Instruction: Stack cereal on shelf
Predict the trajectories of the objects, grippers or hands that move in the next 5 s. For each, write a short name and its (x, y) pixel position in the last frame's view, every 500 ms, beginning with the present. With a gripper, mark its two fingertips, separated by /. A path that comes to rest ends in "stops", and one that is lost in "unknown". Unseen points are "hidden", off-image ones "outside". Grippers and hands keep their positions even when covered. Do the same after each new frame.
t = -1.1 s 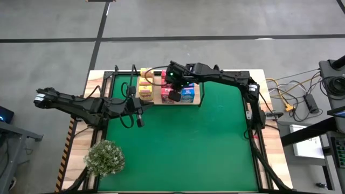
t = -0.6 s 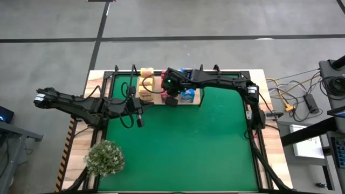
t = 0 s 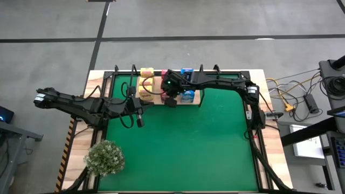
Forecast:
robot's left gripper: (154, 103)/(154, 103) (154, 103)/(154, 103) (154, 103)/(154, 103) (153, 114)/(153, 114) (143, 120)/(143, 120) (134, 118)/(134, 118) (128, 117)/(128, 117) stops
robot's right gripper: (166, 92)/(166, 92) (165, 91)/(165, 91) (172, 99)/(172, 98) (173, 113)/(173, 113) (177, 113)/(177, 113) (193, 113)/(193, 112) (206, 111)/(206, 111) (214, 110)/(214, 110) (217, 108)/(217, 108) (220, 108)/(220, 107) (220, 101)/(220, 100)

